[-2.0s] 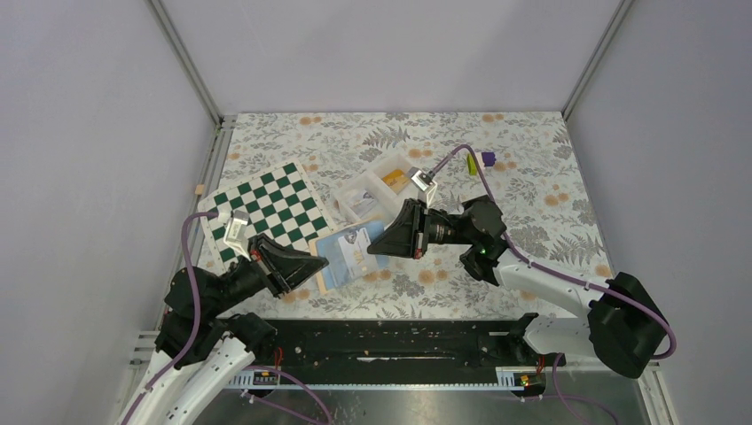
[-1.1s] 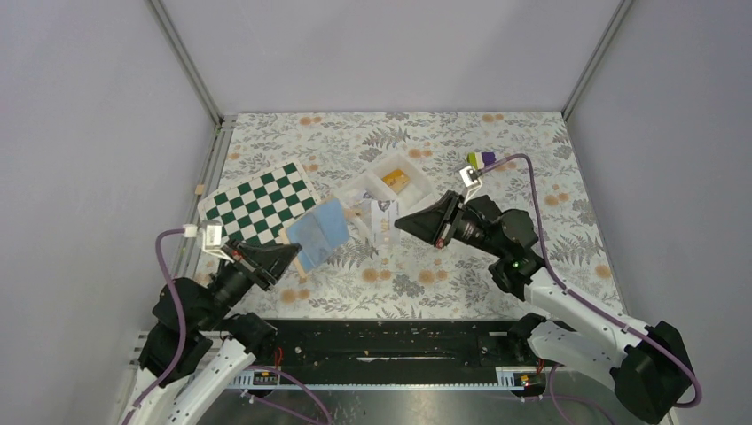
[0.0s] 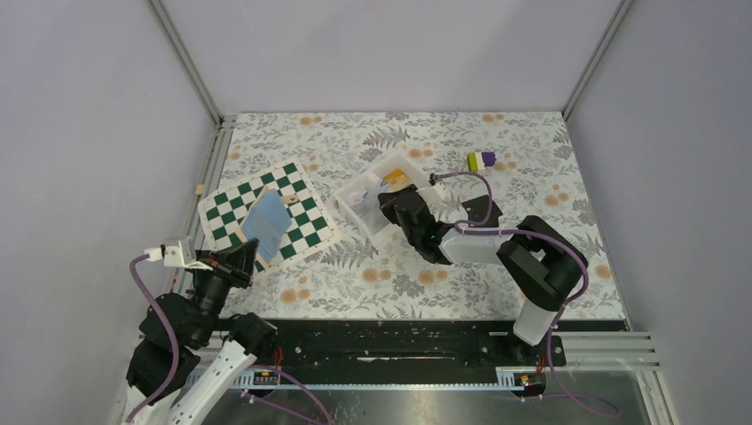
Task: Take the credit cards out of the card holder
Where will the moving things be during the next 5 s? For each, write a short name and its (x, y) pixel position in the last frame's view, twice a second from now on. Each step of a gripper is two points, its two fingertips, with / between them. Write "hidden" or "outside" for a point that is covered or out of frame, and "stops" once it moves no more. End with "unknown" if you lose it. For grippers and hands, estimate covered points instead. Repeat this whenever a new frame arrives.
robot's right gripper: (381, 195)/(381, 195) (375, 199)/(375, 199) (372, 200)/(372, 200) (371, 199)/(371, 199) (368, 198)/(368, 198) (365, 200)/(367, 202) (367, 201)/(372, 208) (366, 190)/(375, 199) (372, 197)/(373, 198) stops

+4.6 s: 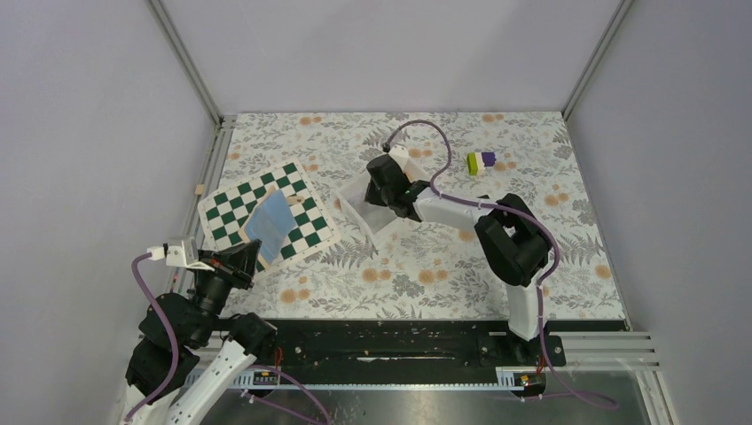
blue and tan card holder: (269, 224) (269, 224) (269, 224) (269, 224) (269, 224) (269, 224) (291, 233) (326, 247) (345, 255) stops
robot's left gripper: (255, 239)/(257, 239) (256, 239)/(257, 239) (256, 239)/(257, 239) (256, 239)/(257, 239) (255, 239)/(257, 239) (255, 239)/(257, 239) (269, 243)/(270, 243) (313, 258)/(314, 259) (323, 260)/(324, 261) stops
robot's right gripper: (369, 193)/(369, 193) (372, 198)/(372, 198) (378, 205)/(378, 205) (378, 210)/(378, 210) (376, 203)/(376, 203) (380, 206)/(380, 206) (382, 188)/(389, 182) (356, 252)/(367, 238) (341, 265)/(355, 248) (357, 254)/(376, 241) (350, 256)/(373, 239)

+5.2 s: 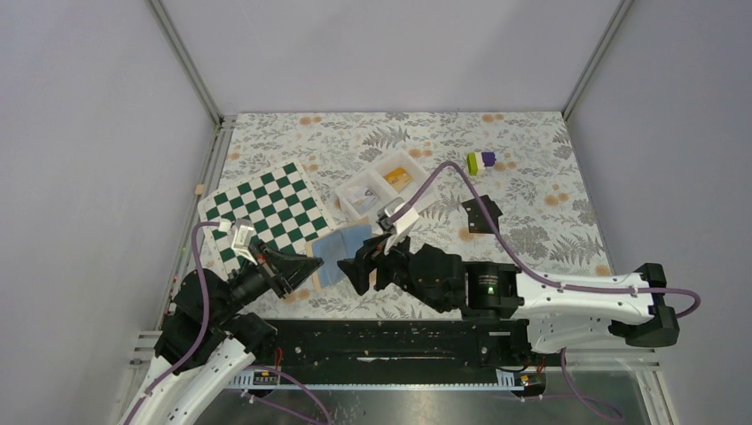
blue and tan card holder: (341, 254) (340, 258) (342, 258) (344, 257) (345, 257) (347, 260) (347, 263) (352, 264) (355, 261) stops
silver credit card: hidden hidden (338, 259) (339, 263) (340, 264) (341, 266) (340, 269) (346, 269) (356, 263) (361, 261) (376, 254)
robot's right gripper: (338, 262)/(362, 243) (325, 277)/(345, 256) (333, 272)/(351, 255) (345, 270)/(365, 252) (364, 267)/(378, 250) (355, 262)/(361, 251) (350, 269)/(352, 260) (353, 264)/(353, 262) (359, 256)/(359, 256) (369, 252)/(369, 252) (382, 246)/(382, 246)

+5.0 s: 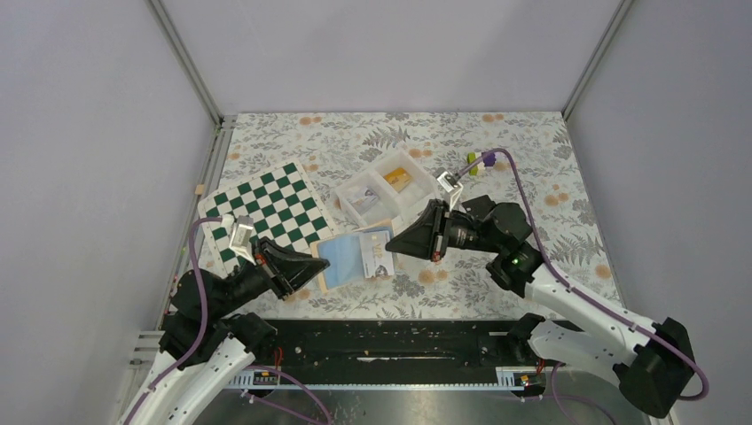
blue and tan card holder: (354, 257) (315, 237) (294, 232) stops
silver credit card: (377, 254) (393, 226) (392, 208) (382, 201) (374, 195) (370, 198) stops
robot's left gripper: (327, 258)/(328, 259) (298, 245)/(299, 245) (270, 243)/(271, 243) stops
robot's right gripper: (386, 244)/(386, 244) (406, 218)/(406, 218) (404, 199)/(404, 199) (380, 186)/(380, 186) (378, 185)/(378, 185) (371, 189)/(371, 189) (369, 193)/(369, 193) (367, 194)/(367, 194) (368, 193)/(368, 193) (370, 195)/(371, 198) (370, 183)/(375, 190)

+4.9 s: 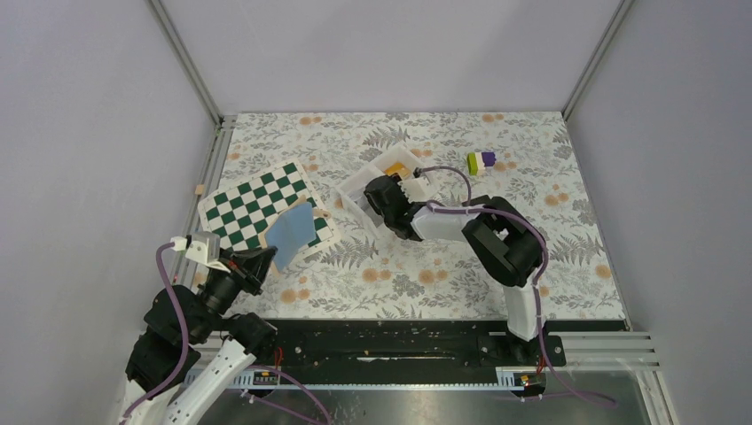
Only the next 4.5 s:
blue and tan card holder: (290, 232) (290, 232) (310, 242) (352, 263) (369, 270) (381, 276) (391, 280) (396, 280) stops
robot's left gripper: (272, 245)/(274, 246) (273, 245)/(275, 246) (287, 249)/(289, 250) (336, 264)/(337, 265) (346, 264)/(346, 264) (328, 252)/(341, 259) (304, 239)/(333, 253) (291, 241)/(321, 256) (278, 238)/(309, 249) (265, 238)/(297, 247)
robot's right gripper: (370, 186)/(374, 192) (371, 183)/(377, 188) (359, 200)/(375, 195) (376, 253)/(377, 235) (385, 264)/(385, 262) (390, 263)/(390, 263) (398, 277)/(398, 277) (410, 255)/(435, 254) (440, 243)/(466, 237) (457, 243)/(483, 239)

